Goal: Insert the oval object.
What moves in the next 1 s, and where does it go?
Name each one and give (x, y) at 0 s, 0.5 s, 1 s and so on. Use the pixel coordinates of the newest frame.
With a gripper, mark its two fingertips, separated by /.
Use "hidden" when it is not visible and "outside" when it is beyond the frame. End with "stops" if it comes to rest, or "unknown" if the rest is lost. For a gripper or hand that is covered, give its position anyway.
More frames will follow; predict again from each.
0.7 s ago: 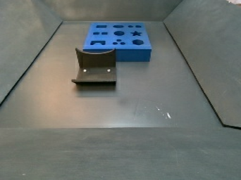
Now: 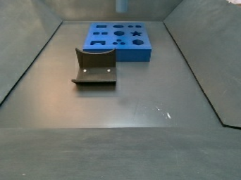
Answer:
light blue oval peg: (122, 6) (121, 11) (120, 14)
robot gripper: outside (114, 5)/(128, 6) (114, 11)/(127, 12)

